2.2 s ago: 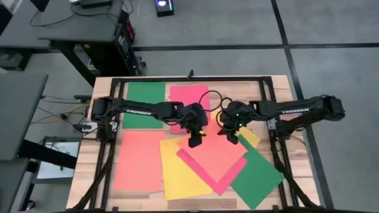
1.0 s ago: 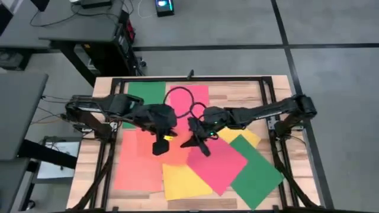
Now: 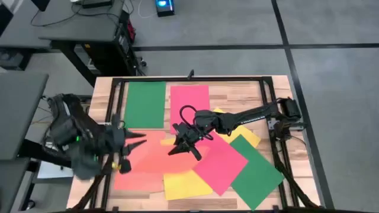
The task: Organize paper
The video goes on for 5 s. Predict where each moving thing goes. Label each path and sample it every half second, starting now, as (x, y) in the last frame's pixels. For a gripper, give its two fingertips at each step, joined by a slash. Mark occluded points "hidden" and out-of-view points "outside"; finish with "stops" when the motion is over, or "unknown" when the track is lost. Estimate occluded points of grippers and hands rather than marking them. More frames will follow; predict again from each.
salmon paper sheet: (167, 158) (165, 156) (170, 154) (181, 147) (194, 135) (191, 134) (188, 133) (187, 134) (188, 137) (189, 141) (189, 141)
left gripper: (146, 135)/(147, 140) (133, 162)/(133, 167) (143, 162)/(137, 176) (161, 163)/(163, 171) (171, 160)/(170, 171) (168, 156)/(170, 169) (169, 155)/(171, 168) (173, 155)/(174, 168) (174, 158)/(173, 171) (175, 161)/(173, 174) (178, 163)/(174, 176)
right gripper: (168, 153)/(169, 154) (178, 148)/(178, 149) (179, 147)/(180, 148) (189, 141)/(190, 143) (205, 132)/(206, 133) (205, 130)/(205, 131) (203, 127)/(204, 129) (204, 127)/(204, 128) (205, 128)/(206, 130) stops

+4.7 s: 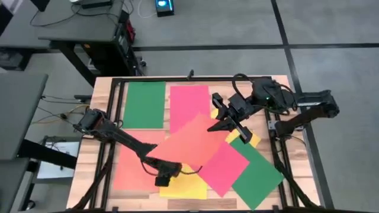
salmon paper sheet: (189, 142) (189, 141) (188, 140) (191, 140) (192, 142) (187, 146) (184, 146) (183, 144) (183, 143) (175, 140) (175, 140)
left gripper: (176, 162)/(172, 175) (179, 163)/(176, 176) (179, 165)/(176, 178) (171, 164)/(170, 175) (166, 162)/(166, 172) (163, 159)/(167, 169) (164, 151)/(166, 164) (169, 151)/(173, 164) (175, 151)/(179, 163) (175, 145)/(180, 157) (168, 146)/(171, 156)
right gripper: (207, 130)/(208, 131) (207, 130)/(208, 131) (207, 130)/(207, 131) (209, 129)/(210, 130) (211, 129)/(211, 130) (203, 135)/(203, 136) (200, 134)/(201, 135) (199, 131)/(200, 133) (198, 129)/(199, 130) (188, 127)/(188, 128) (189, 130)/(190, 131)

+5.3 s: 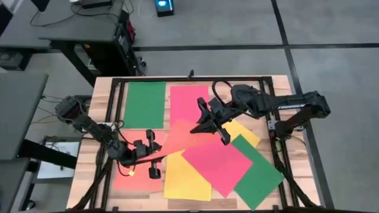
salmon paper sheet: (176, 140) (167, 143) (157, 145) (151, 149) (149, 153) (147, 156) (149, 163) (158, 168) (166, 173) (170, 175) (172, 176)
left gripper: (164, 146)/(166, 156) (155, 147)/(157, 154) (147, 149)/(148, 152) (141, 153)/(142, 155) (137, 160)/(137, 161) (130, 161)/(130, 162) (129, 158)/(129, 160) (130, 151)/(130, 152) (132, 143)/(132, 145) (135, 146)/(135, 149) (138, 153)/(139, 156)
right gripper: (190, 131)/(191, 133) (181, 139)/(181, 140) (172, 147)/(172, 148) (166, 151)/(167, 152) (165, 150)/(166, 151) (164, 152)/(164, 153) (166, 163)/(167, 164) (166, 164)/(167, 166) stops

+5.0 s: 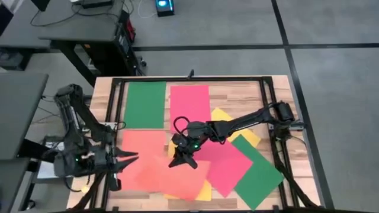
salmon paper sheet: (172, 176) (173, 173) (172, 166) (169, 157) (163, 146) (162, 146) (161, 144) (167, 143) (170, 142) stops
left gripper: (139, 153)/(139, 157) (150, 152)/(150, 156) (142, 158)/(142, 163) (142, 161)/(146, 168) (146, 157)/(160, 167) (152, 155)/(166, 164) (176, 181)/(176, 189) (169, 161)/(171, 172) (169, 151)/(173, 162) (175, 147)/(179, 158) (176, 149)/(181, 159)
right gripper: (168, 166)/(169, 167) (170, 163)/(170, 164) (172, 156)/(172, 157) (176, 147)/(177, 148) (178, 137)/(179, 138) (178, 136)/(179, 137) (180, 135)/(181, 136) (184, 132)/(184, 133) stops

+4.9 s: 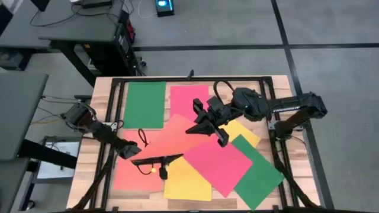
salmon paper sheet: (174, 140) (168, 142) (156, 149) (151, 158) (148, 162) (148, 160) (149, 159) (151, 160) (151, 161) (150, 164) (149, 170)
left gripper: (179, 144)/(184, 154) (168, 159)/(172, 167) (155, 167)/(158, 171) (146, 173)/(147, 174) (142, 176)/(142, 178) (141, 182)/(141, 183) (141, 185)/(141, 187) (147, 189)/(147, 192) (155, 184)/(156, 187) (150, 182)/(151, 184) (145, 180)/(147, 182)
right gripper: (185, 131)/(186, 133) (179, 132)/(180, 134) (166, 146)/(167, 147) (160, 149)/(161, 150) (157, 153)/(158, 154) (158, 150)/(159, 151) (160, 149)/(161, 150) (161, 149)/(162, 150) (160, 149)/(161, 150) (161, 154)/(162, 155) (164, 160)/(165, 162)

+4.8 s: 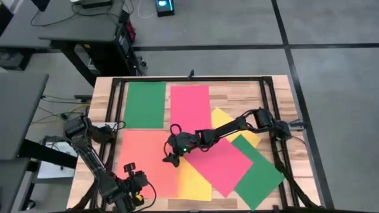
salmon paper sheet: (140, 160) (140, 160) (140, 160) (140, 160) (140, 160) (140, 160) (140, 160) (140, 160) (141, 160) (143, 164) (145, 169)
left gripper: (146, 180)/(147, 183) (144, 179)/(145, 181) (141, 177)/(143, 179) (135, 175)/(137, 178) (131, 173)/(133, 176) (125, 170)/(128, 173) (122, 164)/(125, 166) (123, 157)/(126, 159) (124, 154)/(127, 156) (125, 157)/(128, 159) (127, 161)/(130, 163)
right gripper: (162, 160)/(163, 161) (167, 159)/(168, 163) (172, 158)/(175, 164) (179, 160)/(183, 168) (181, 163)/(185, 172) (183, 164)/(186, 173) (182, 166)/(185, 175) (178, 167)/(181, 176) (174, 161)/(176, 169) (171, 157)/(173, 165) (171, 156)/(172, 164)

